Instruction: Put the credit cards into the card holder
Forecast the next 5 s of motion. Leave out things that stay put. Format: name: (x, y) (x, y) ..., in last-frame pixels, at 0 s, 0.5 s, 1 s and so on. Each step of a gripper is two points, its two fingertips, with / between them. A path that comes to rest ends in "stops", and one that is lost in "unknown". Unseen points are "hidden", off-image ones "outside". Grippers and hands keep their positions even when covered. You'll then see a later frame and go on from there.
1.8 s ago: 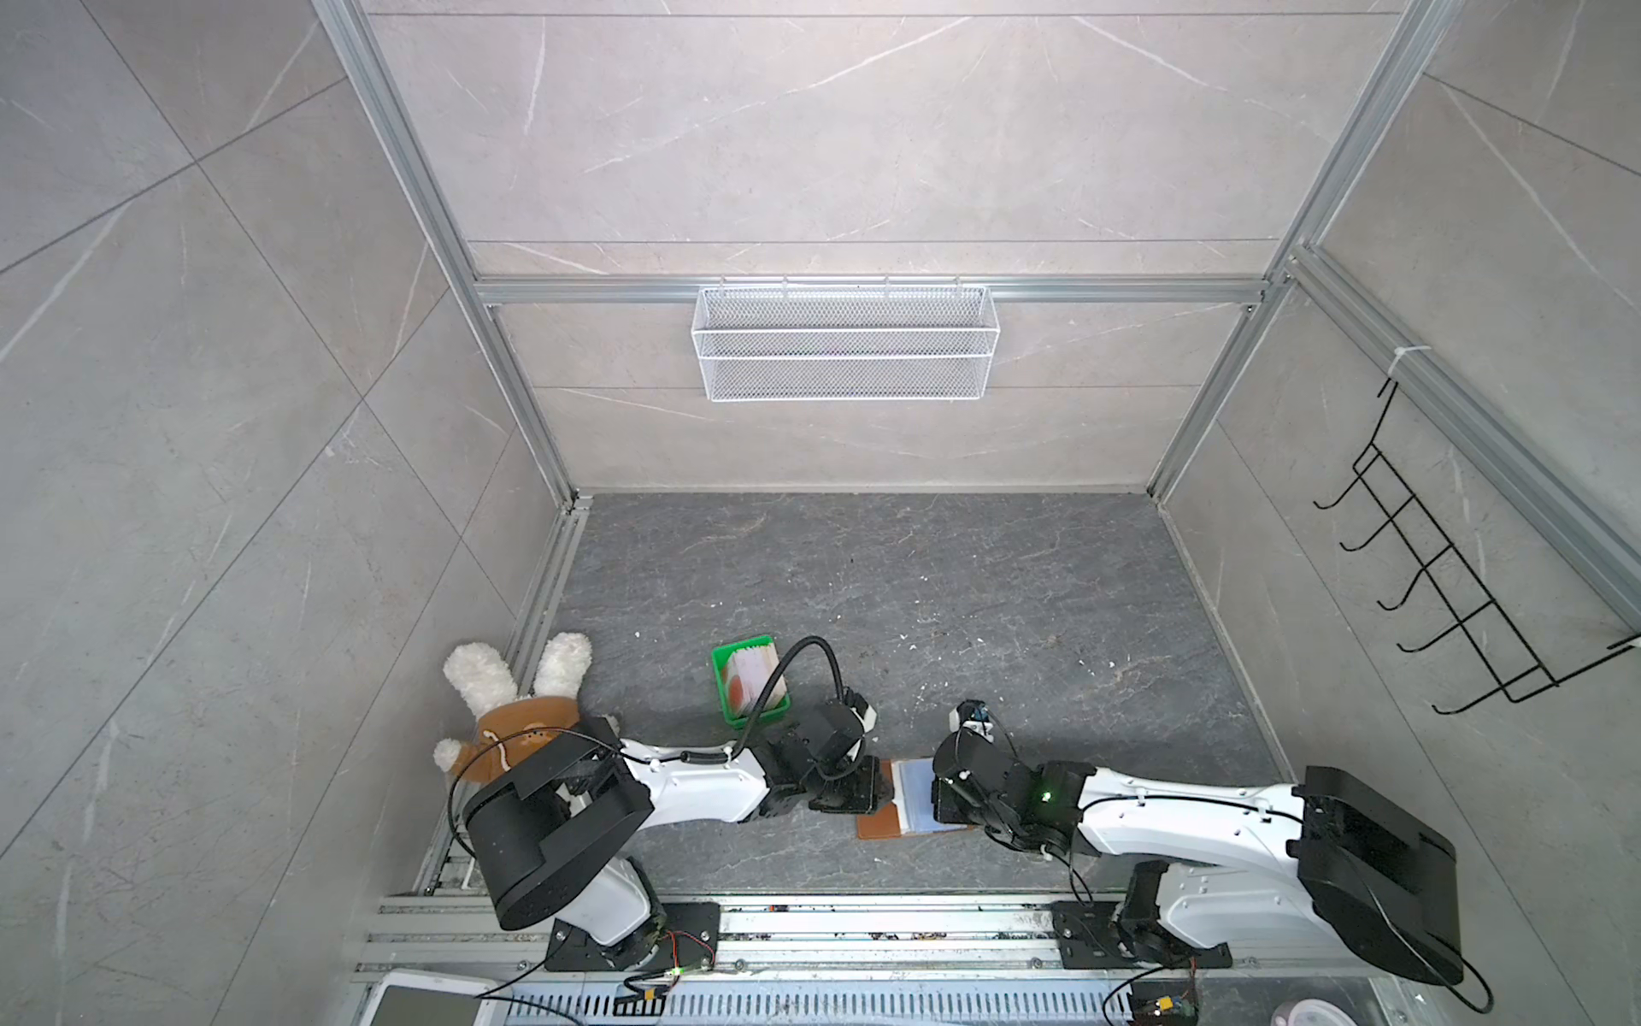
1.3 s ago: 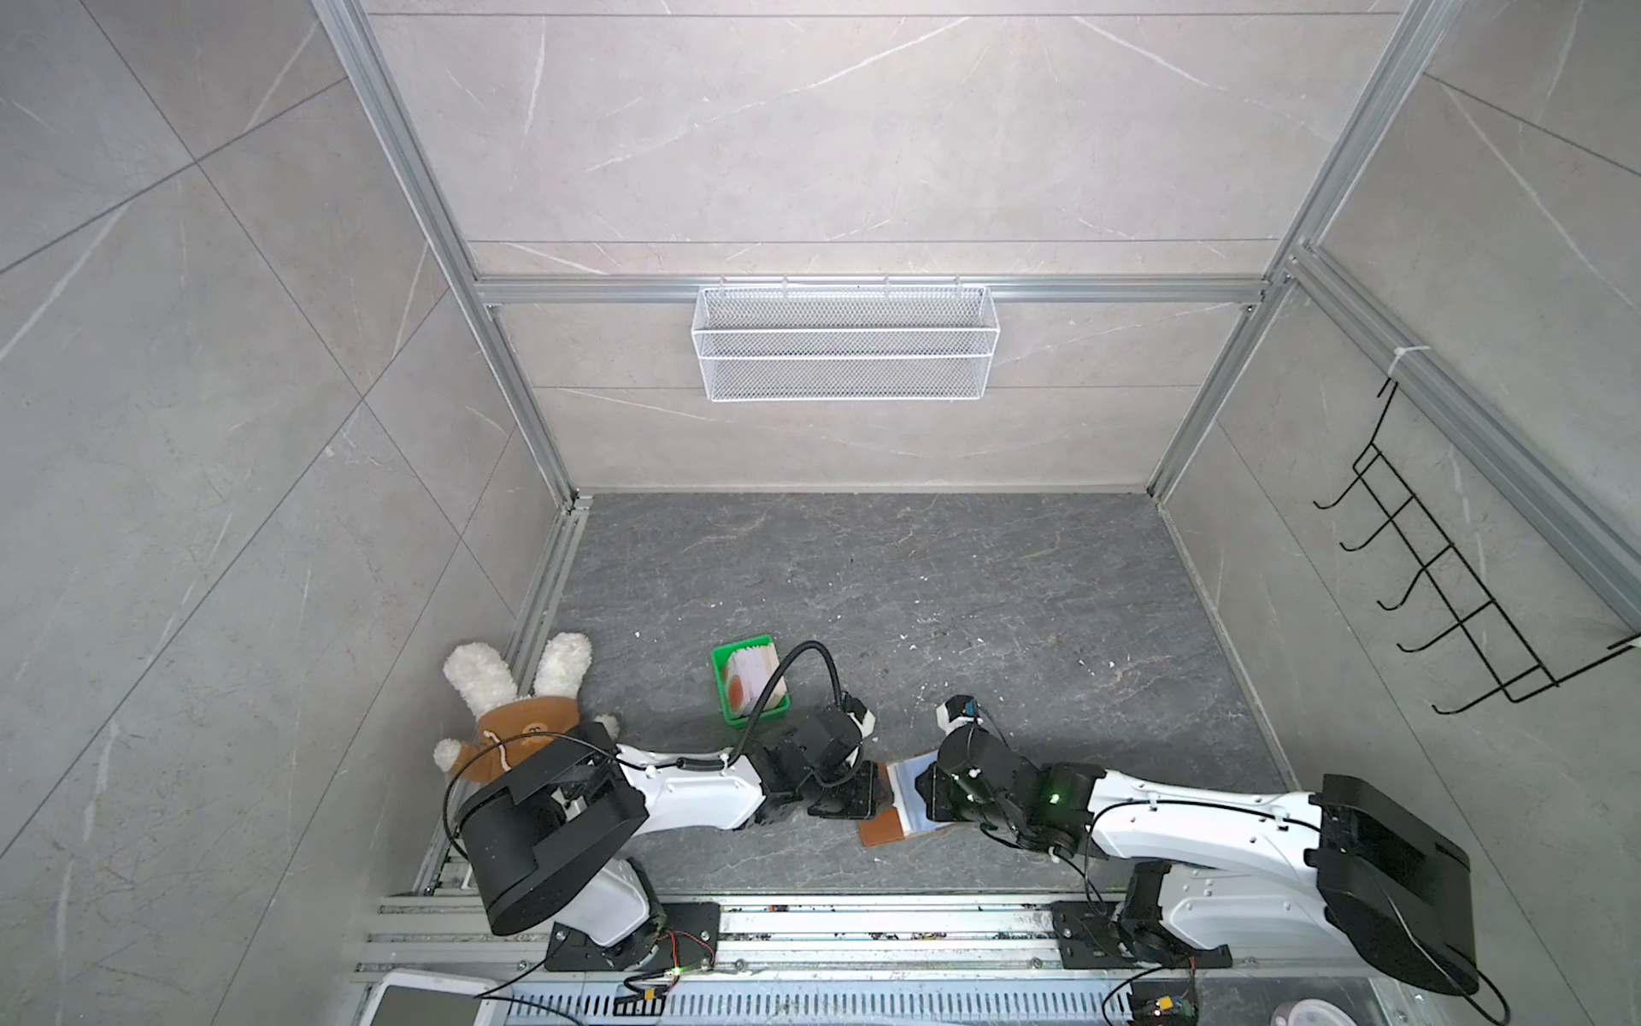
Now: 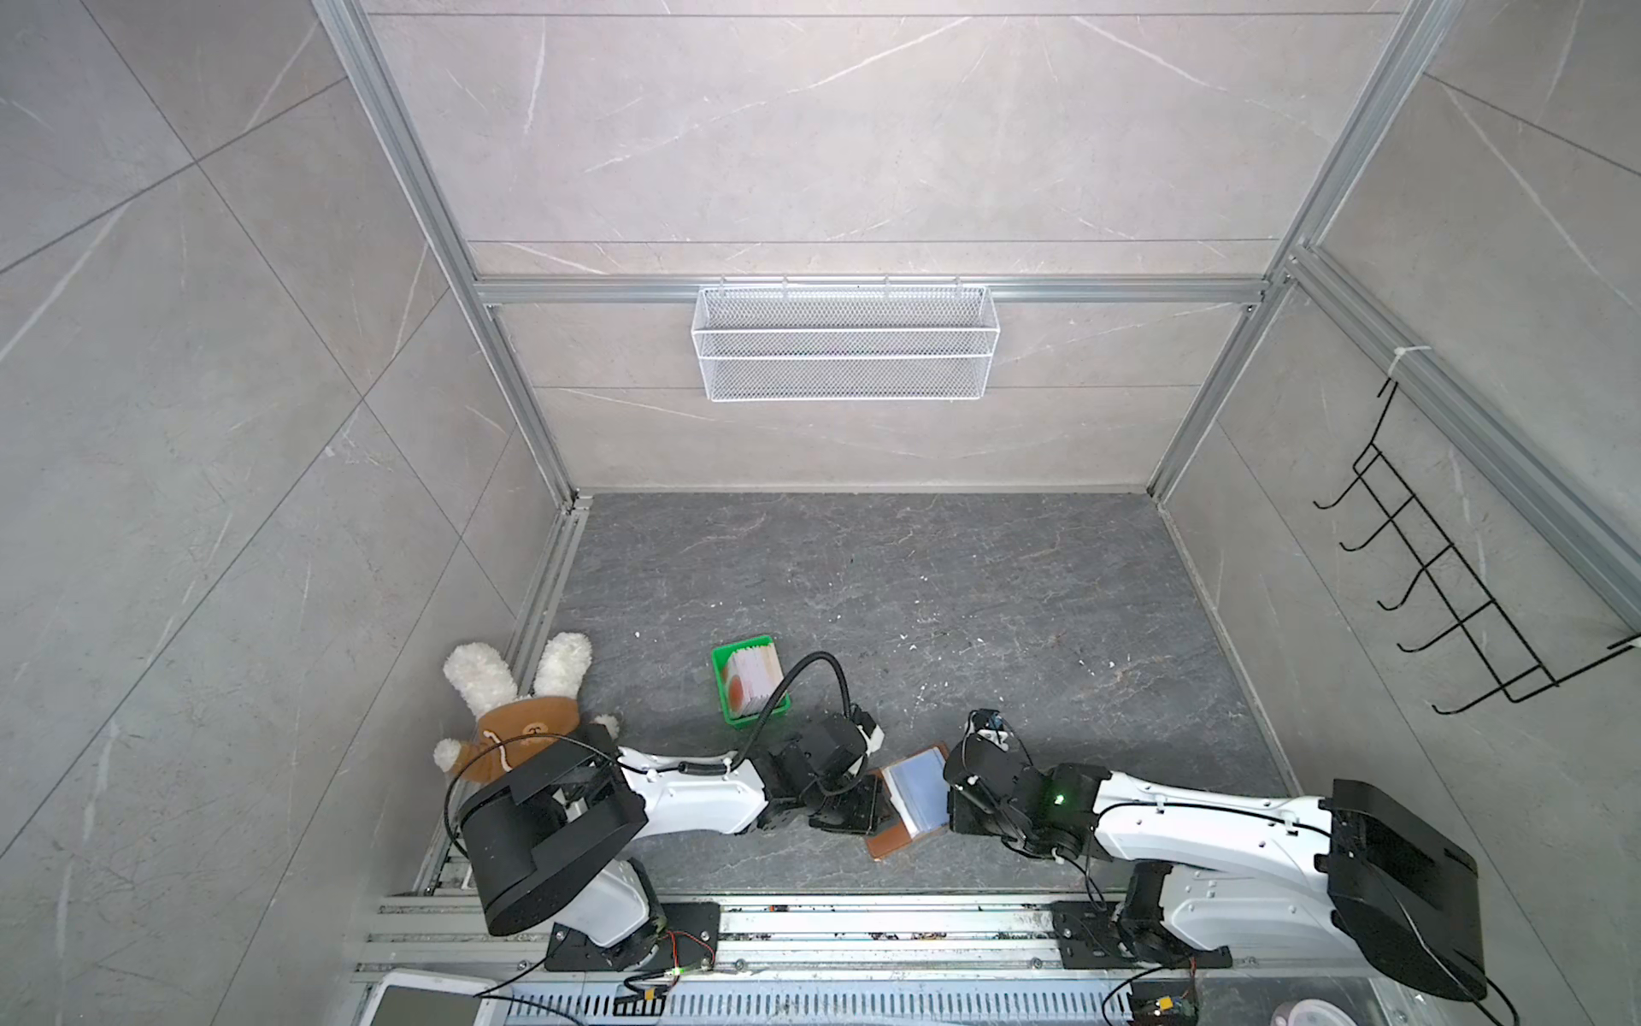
green card tray: (749, 680) (749, 680) (749, 680) (749, 680) (749, 680) (749, 680) (749, 680) (765, 678) (793, 675) (819, 671) (839, 669)
red and white credit card: (751, 677) (751, 677) (751, 677) (751, 677) (751, 677) (751, 677) (751, 677) (767, 676) (794, 674) (819, 671) (839, 669)
left gripper: (885, 808)/(877, 826) (885, 787)/(879, 805) (874, 764)/(869, 782) (810, 728)/(802, 746) (753, 713)/(746, 731) (739, 695)/(733, 713) (735, 686)/(730, 704) (751, 683)/(746, 701) (777, 680)/(772, 698) (800, 676)/(795, 694) (815, 669)/(809, 687)
right gripper: (949, 793)/(951, 813) (956, 782)/(961, 803) (928, 757)/(941, 782) (869, 732)/(882, 763) (862, 729)/(876, 764) (876, 730)/(891, 768) (885, 731)/(899, 769) (889, 732)/(902, 770) (892, 733)/(905, 771) (897, 732)/(910, 771) (907, 725)/(920, 764)

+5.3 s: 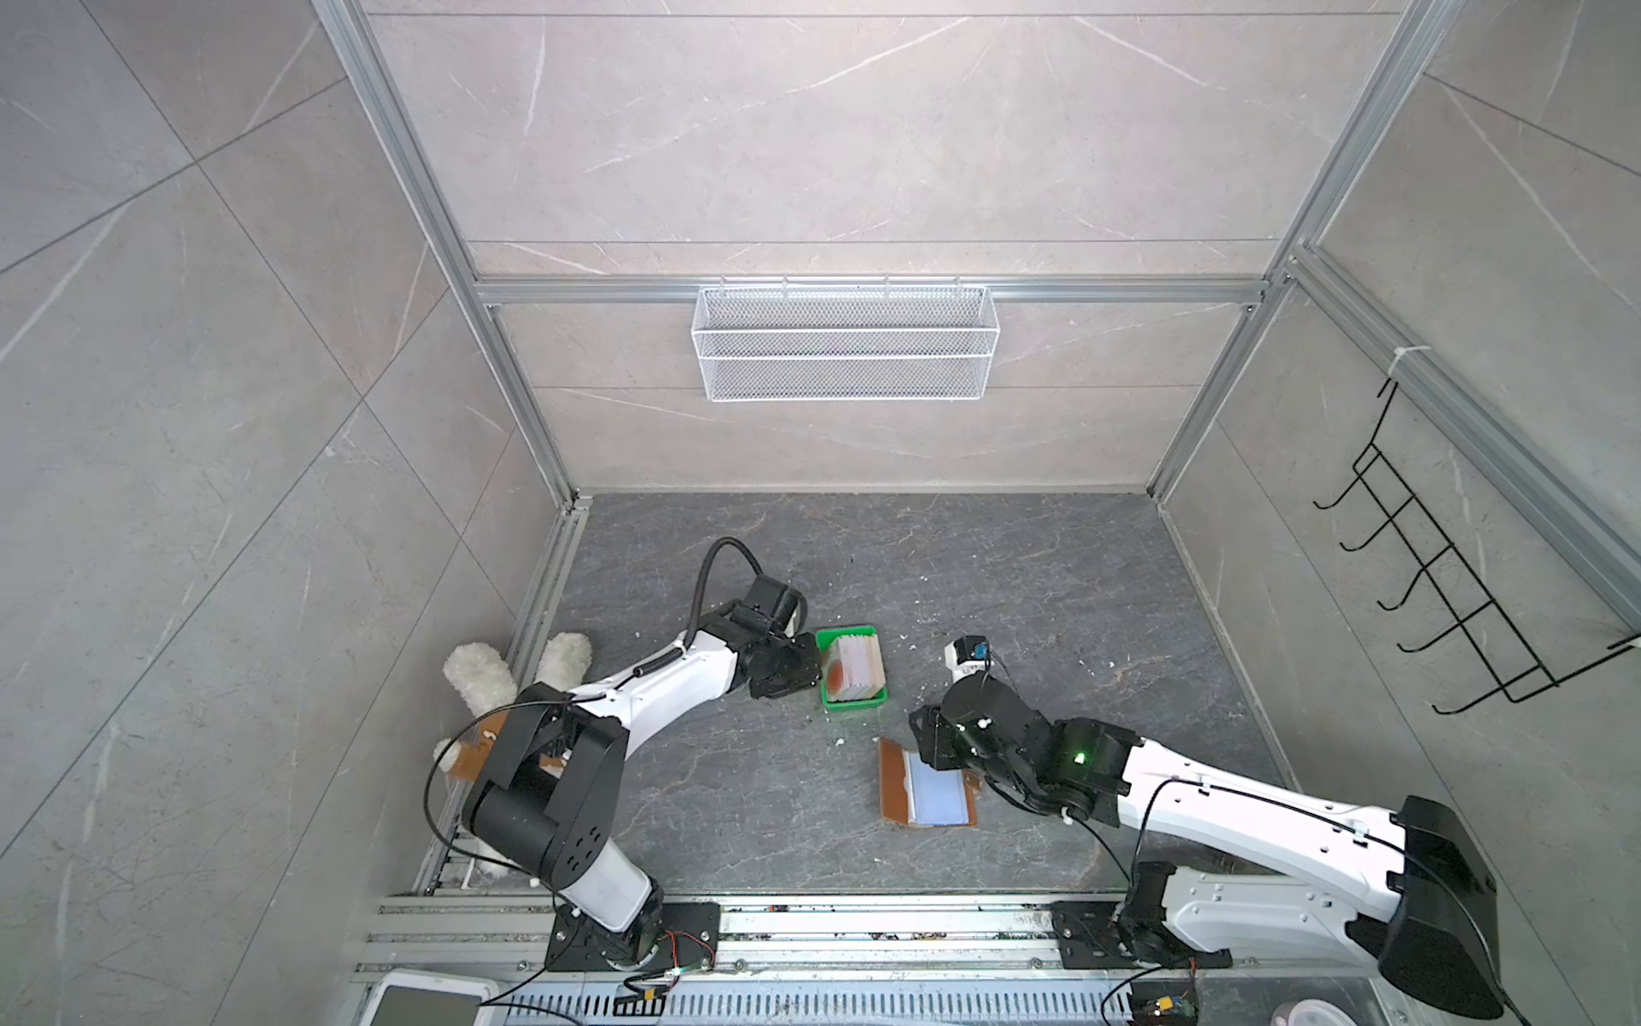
left gripper: (823, 664)/(818, 682) (813, 628)/(803, 641) (818, 639)/(810, 654) stops
right gripper: (913, 721)/(926, 759) (877, 667)/(882, 698) (846, 644)/(849, 675) (841, 652)/(844, 682) (843, 655)/(845, 687) (847, 658)/(851, 692) (849, 653)/(854, 688) (857, 658)/(862, 692) (855, 663)/(862, 695) stops

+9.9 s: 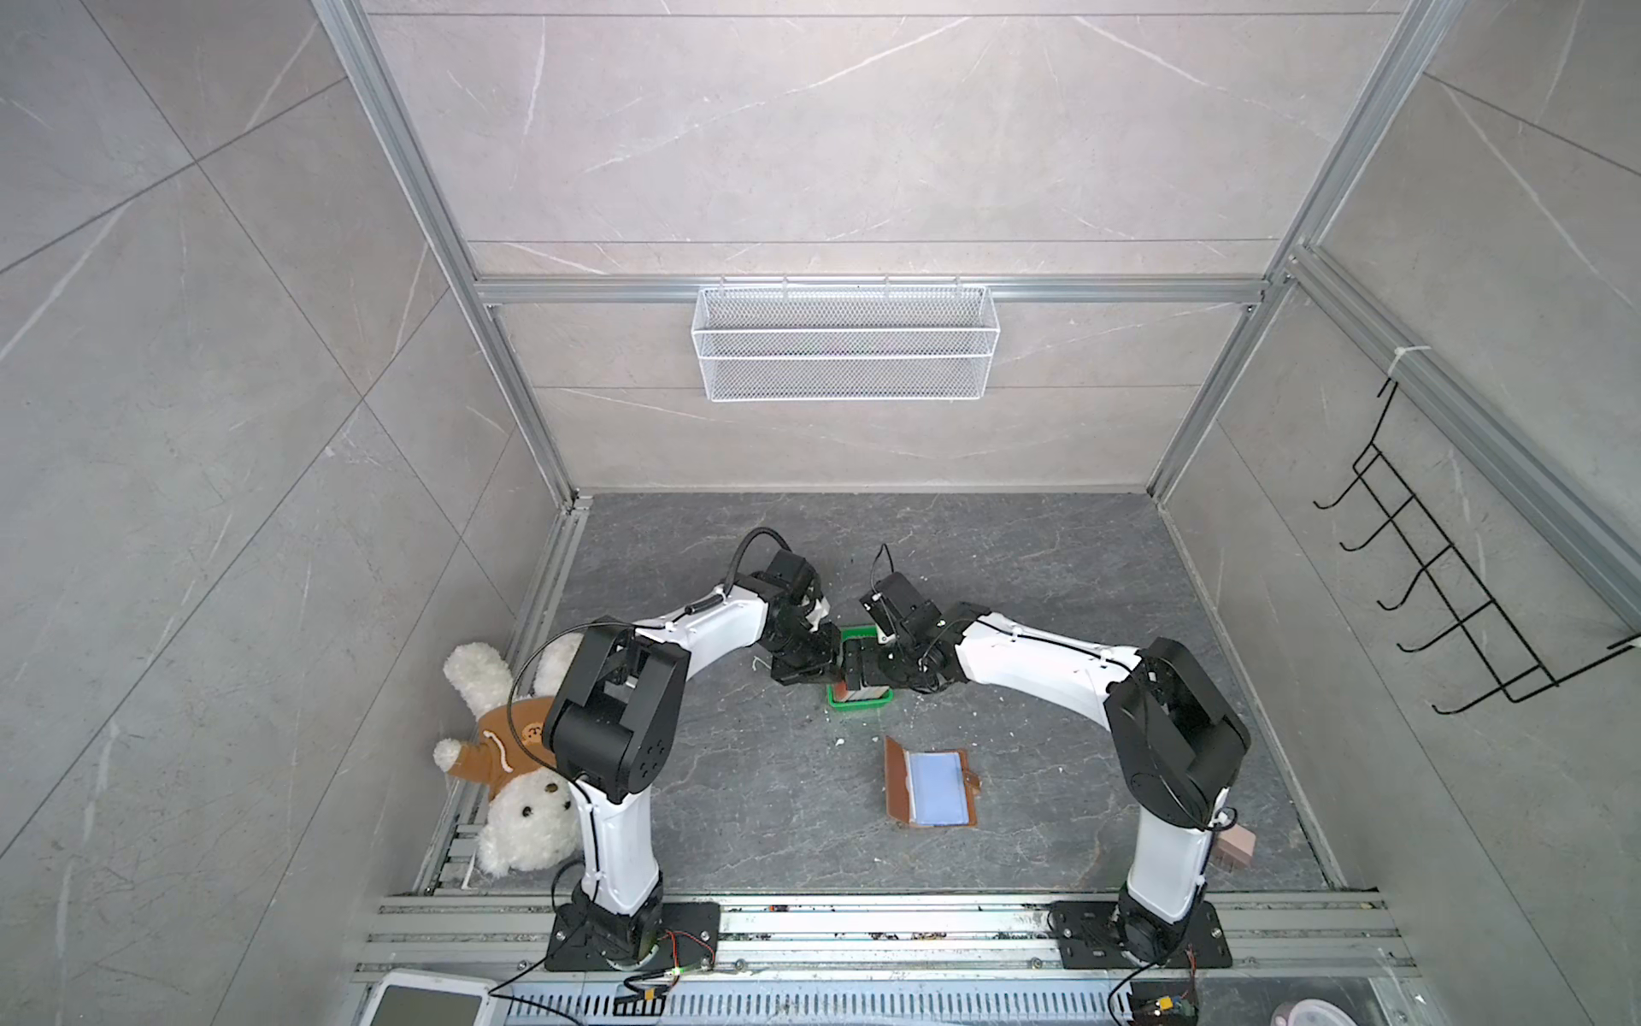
red and white credit card: (856, 667) (856, 667) (856, 667) (856, 667) (856, 667) (856, 667) (856, 667) (856, 667) (859, 660) (867, 641) (901, 658)
right gripper: (846, 654)/(849, 687) (845, 655)/(848, 688) (844, 656)/(847, 689) (844, 657)/(846, 690) (850, 653)/(852, 684) (852, 650)/(856, 678) (854, 650)/(858, 673) (853, 657)/(855, 677) (859, 655)/(860, 673) (877, 652)/(877, 662) (914, 669)/(914, 679)

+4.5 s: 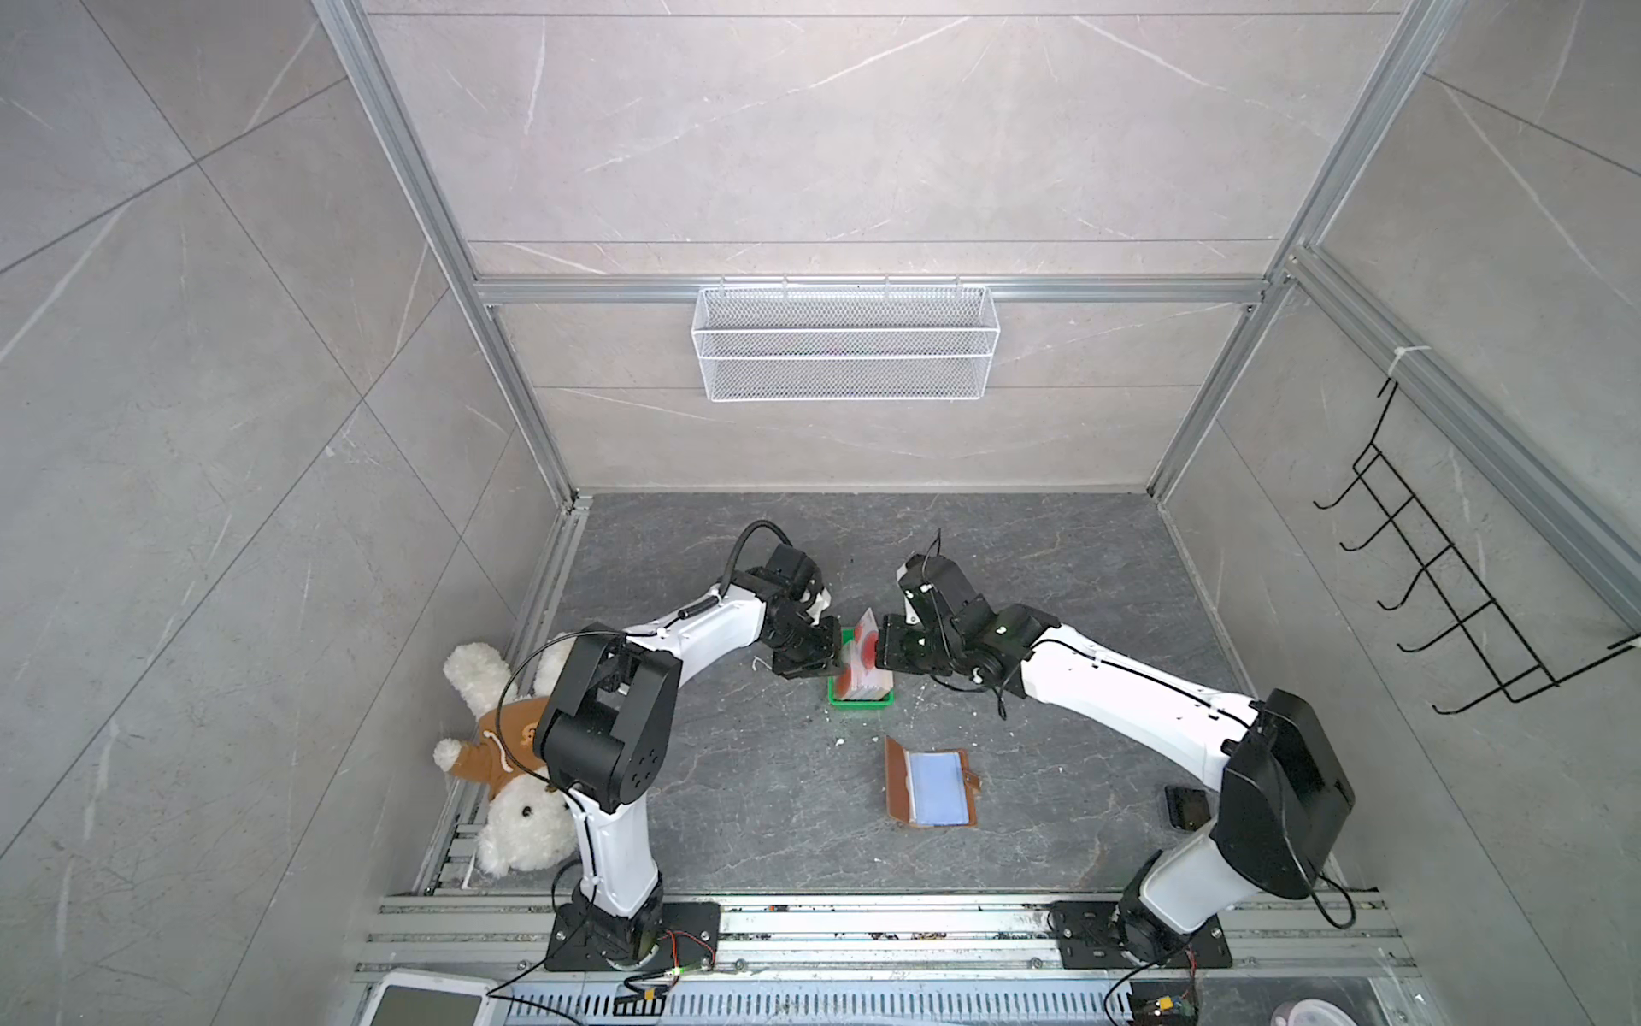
red and white credit card: (867, 641) (901, 658) (936, 675) (956, 680) (956, 667) stops
left gripper: (841, 657)/(833, 672) (859, 669)/(853, 684) (876, 682)/(873, 696) (894, 688)/(890, 702) (910, 683)/(904, 700) (924, 679)/(916, 697) (930, 676)/(920, 694) (935, 674)/(925, 691) (939, 673)/(931, 687) stops
right gripper: (877, 652)/(877, 662) (914, 669)/(914, 679) (952, 687)/(952, 695) (974, 693)/(974, 701) (974, 683)/(974, 691) stops

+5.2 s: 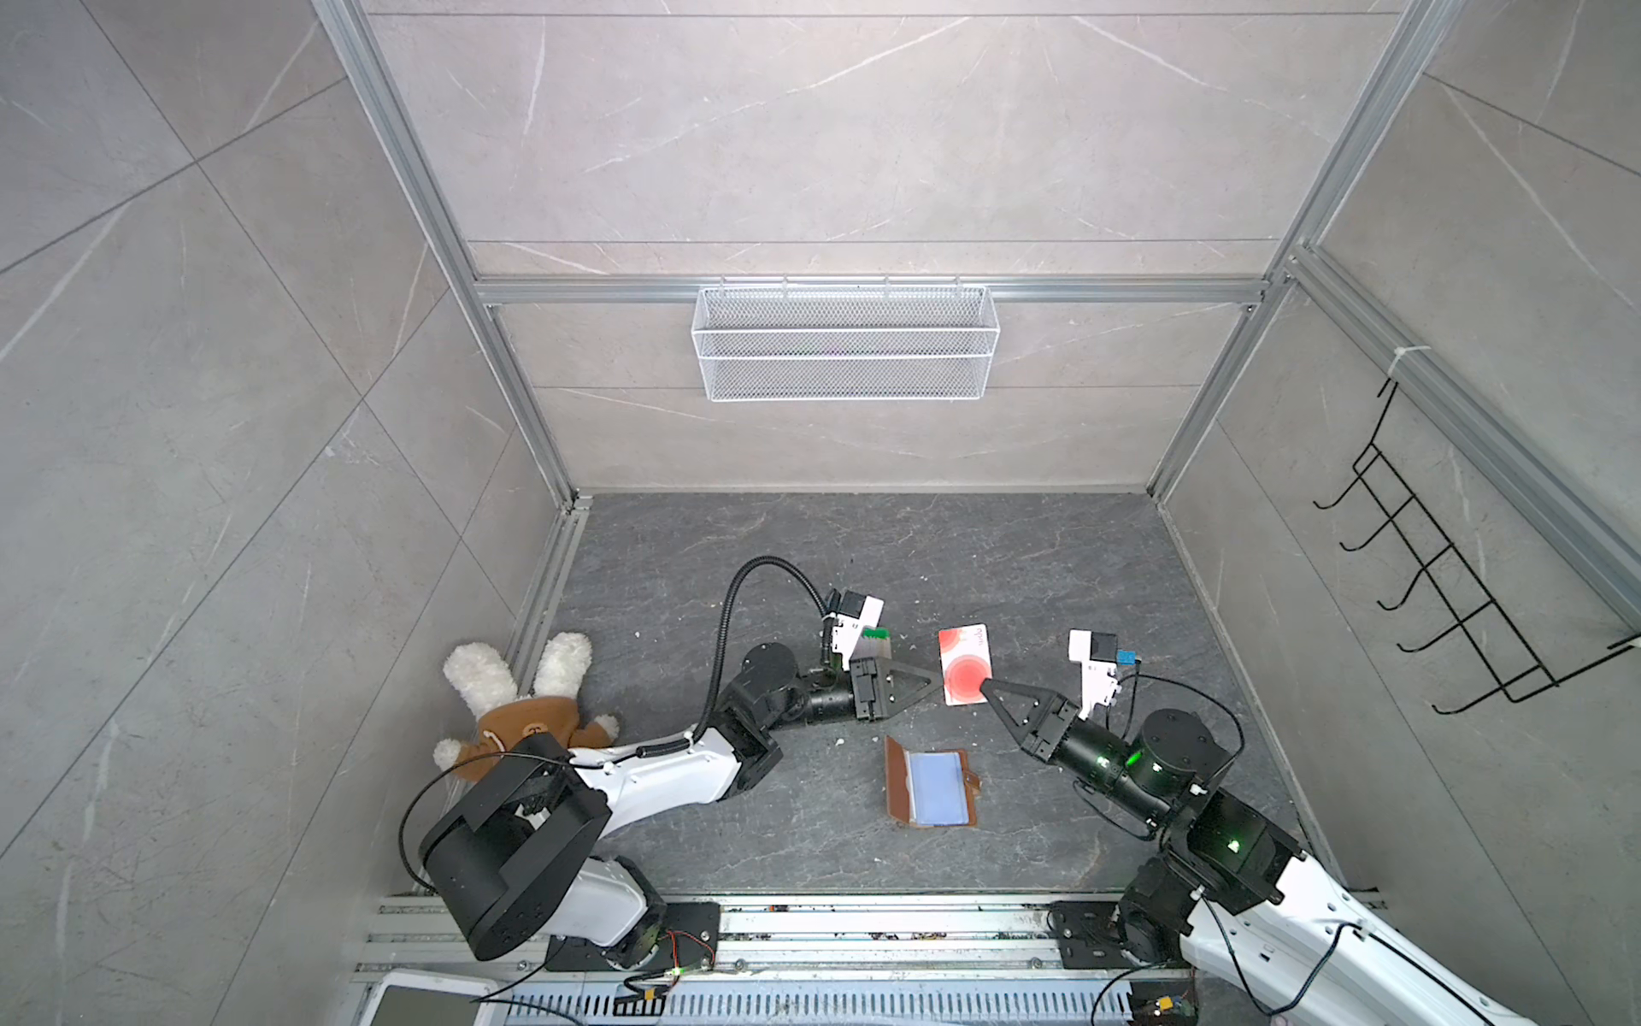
red and white credit card: (964, 664) (956, 663) (942, 676) (918, 711) (944, 754) (916, 771) (900, 777) stops
left gripper: (941, 675)/(933, 687) (943, 673)/(938, 683) (935, 686)/(933, 694) (913, 721)/(913, 728) (941, 762)/(938, 769) (913, 777)/(911, 784) (897, 782)/(895, 790) stops
right gripper: (982, 680)/(982, 687) (972, 678)/(972, 686) (967, 693)/(968, 702) (969, 734)/(972, 746) (977, 767)/(982, 782) (962, 778)/(967, 797) (953, 786)/(958, 806) stops

